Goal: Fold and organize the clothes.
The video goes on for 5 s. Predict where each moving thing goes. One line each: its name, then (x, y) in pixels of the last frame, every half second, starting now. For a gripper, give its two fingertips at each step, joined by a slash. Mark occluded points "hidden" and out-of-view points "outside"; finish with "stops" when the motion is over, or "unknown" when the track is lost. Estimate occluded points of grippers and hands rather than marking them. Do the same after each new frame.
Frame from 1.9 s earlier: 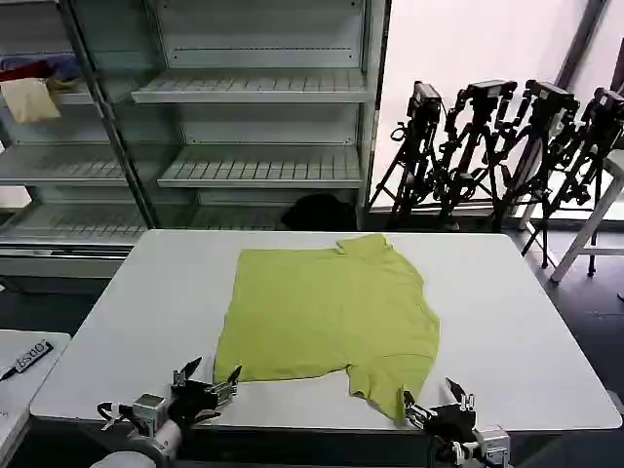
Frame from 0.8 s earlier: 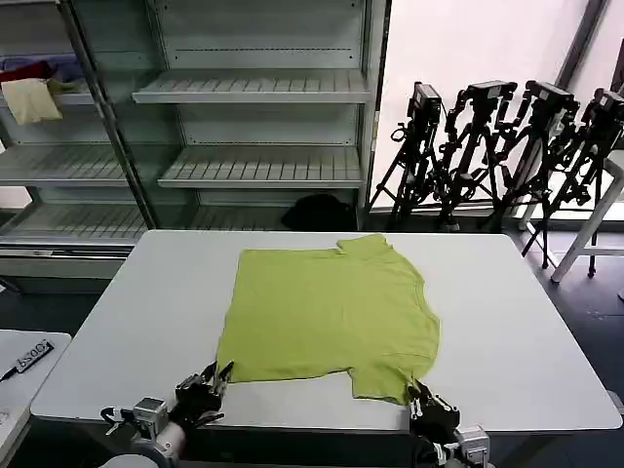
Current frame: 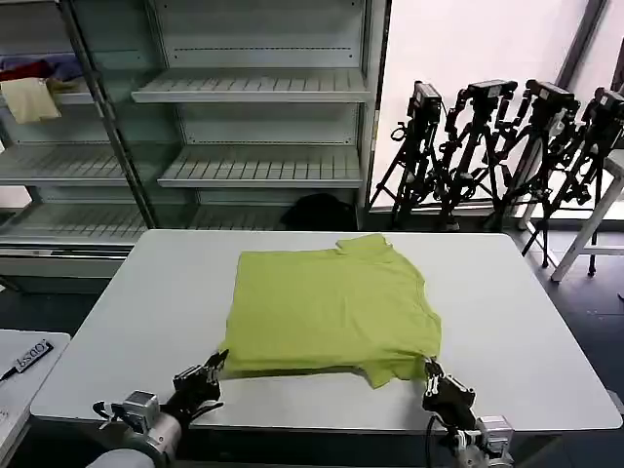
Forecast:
green T-shirt: (335, 309) (334, 299) (333, 290) (332, 288) (331, 288) stops
robot's left gripper: (226, 347)/(226, 347) (229, 330)/(229, 330) (231, 308)/(231, 308) (232, 308)/(232, 308) (217, 304)/(248, 310) (208, 299)/(240, 304) (206, 315)/(238, 320) (213, 327)/(244, 332) (215, 326)/(244, 329) (232, 326)/(232, 326) (233, 326)/(233, 326)
robot's right gripper: (424, 343)/(424, 343) (416, 317)/(416, 317) (408, 297)/(408, 297) (403, 288)/(403, 288) (386, 285)/(418, 280) (397, 292)/(430, 286) (415, 307)/(449, 303) (418, 314)/(443, 311) (423, 315)/(432, 314) (426, 315)/(427, 314) (426, 315)/(426, 315)

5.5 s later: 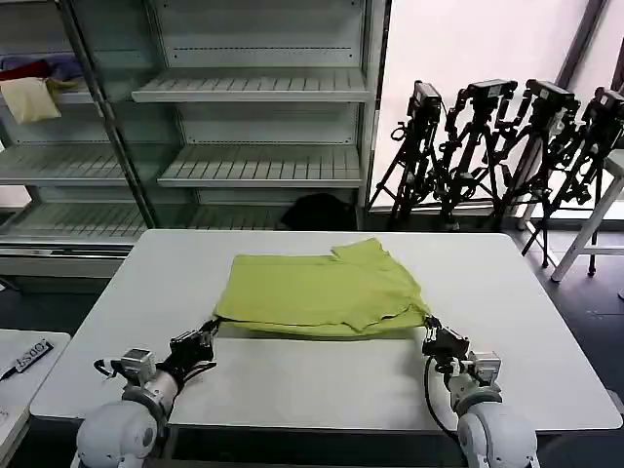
green T-shirt: (326, 292) (312, 313) (299, 333) (294, 340) stops
robot's left gripper: (218, 316)/(218, 316) (190, 339)/(190, 339) (180, 377)/(180, 377) (159, 384)/(195, 390) (158, 370)/(194, 375) (151, 344)/(187, 346) (147, 315)/(182, 315) (158, 293)/(191, 295) (176, 284)/(207, 288) (193, 280)/(222, 285) (205, 283)/(216, 285)
robot's right gripper: (425, 306)/(425, 306) (413, 342)/(413, 342) (403, 372)/(403, 372) (385, 384)/(421, 374) (394, 356)/(431, 347) (397, 323)/(434, 317) (385, 295)/(419, 291) (365, 273)/(396, 271) (353, 268)/(382, 265) (351, 271)/(380, 267) (355, 274)/(364, 272)

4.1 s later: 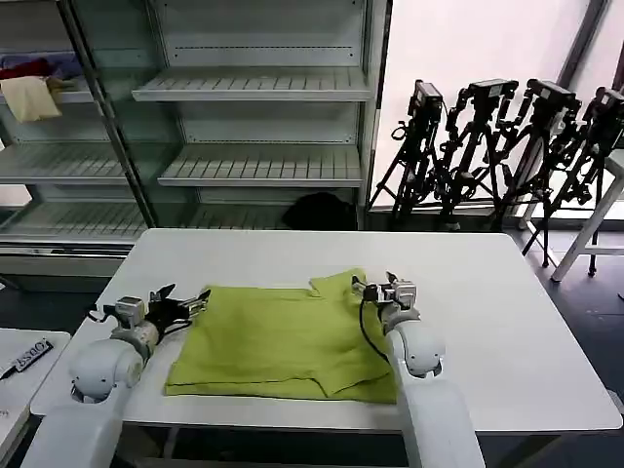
green T-shirt: (293, 341) (293, 341) (293, 341) (293, 340) (293, 335) (293, 337) (291, 350) (291, 354) (293, 357) stops
robot's left gripper: (179, 282)/(210, 286) (194, 280)/(223, 285) (208, 284)/(214, 285) (213, 288)/(213, 288) (209, 278)/(209, 278) (203, 283)/(204, 283) (191, 306)/(192, 306) (194, 324)/(194, 324) (195, 331)/(196, 332) (179, 327)/(211, 338) (170, 330)/(205, 335)
robot's right gripper: (352, 269)/(381, 266) (350, 272)/(379, 268) (355, 274)/(361, 273) (359, 275)/(359, 275) (362, 266)/(362, 266) (364, 282)/(364, 282) (368, 302)/(368, 302) (372, 321)/(372, 321) (372, 329)/(376, 328) (364, 334)/(397, 325) (383, 309)/(419, 302)

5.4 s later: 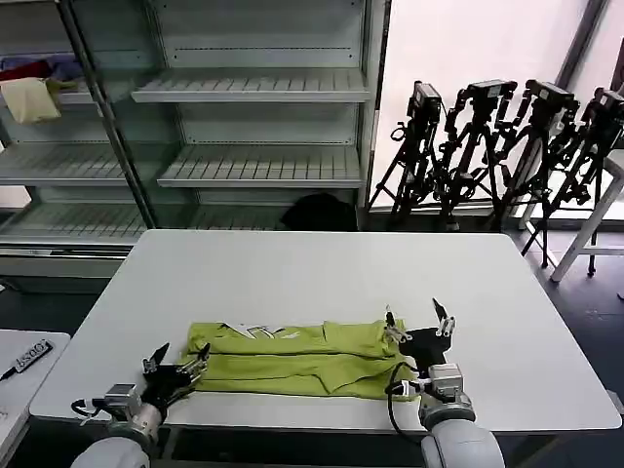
green T-shirt: (293, 359) (294, 359) (297, 359) (277, 355) (239, 347) (244, 349) (261, 352) (272, 354) (278, 356) stops
robot's left gripper: (173, 341)/(207, 341) (195, 349)/(196, 349) (210, 354)/(210, 354) (191, 337)/(191, 337) (127, 316)/(127, 316) (201, 302)/(201, 302) (280, 328)/(280, 328) (308, 338)/(309, 338) (309, 335)/(342, 350) (308, 312)/(342, 326) (230, 301)/(263, 309)
robot's right gripper: (391, 298)/(429, 291) (393, 293)/(432, 287) (397, 291)/(437, 285) (399, 293)/(439, 288) (402, 299)/(441, 294) (410, 305)/(449, 301) (415, 311)/(453, 307) (410, 309)/(449, 305) (404, 304)/(443, 300) (400, 305)/(438, 300) (392, 305)/(429, 300)

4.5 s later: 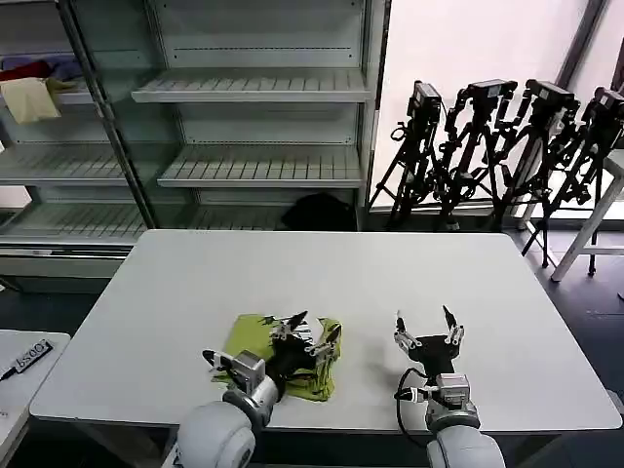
green T-shirt: (280, 356) (280, 356) (280, 356) (281, 356) (285, 356) (233, 342) (100, 300) (147, 326) (203, 333) (258, 340) (258, 340)
robot's left gripper: (308, 312)/(342, 326) (230, 301)/(263, 309) (214, 329)/(246, 333) (237, 342)/(238, 342) (244, 343)/(244, 343) (194, 325)/(194, 325) (77, 265)/(77, 265) (180, 306)/(180, 306) (267, 324)/(268, 324) (282, 304)/(315, 319) (262, 287)/(298, 299)
robot's right gripper: (400, 305)/(438, 300) (392, 305)/(429, 300) (395, 308)/(432, 303) (396, 308)/(433, 303) (400, 310)/(437, 305) (401, 309)/(438, 304) (396, 312)/(432, 307) (402, 323)/(438, 318) (397, 321)/(434, 316) (367, 326)/(401, 322) (315, 333)/(347, 330)

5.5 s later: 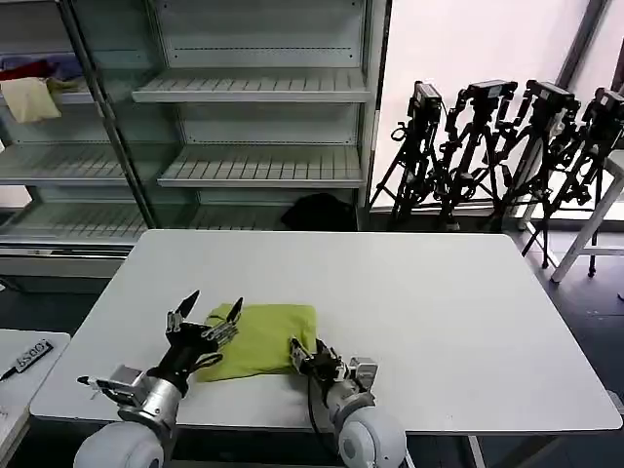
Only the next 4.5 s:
green T-shirt: (258, 340) (266, 340) (302, 339) (327, 337) stops
robot's left gripper: (205, 288)/(243, 293) (192, 299)/(229, 303) (186, 307)/(223, 309) (189, 310)/(226, 313) (188, 308)/(224, 310) (183, 312)/(219, 314) (179, 314)/(215, 315) stops
robot's right gripper: (299, 334)/(299, 334) (302, 336)/(302, 336) (338, 332)/(338, 332) (359, 329)/(388, 333) (381, 322)/(411, 325) (435, 315)/(471, 313) (449, 307)/(486, 301) (448, 311)/(486, 303) (445, 304)/(484, 295) unknown

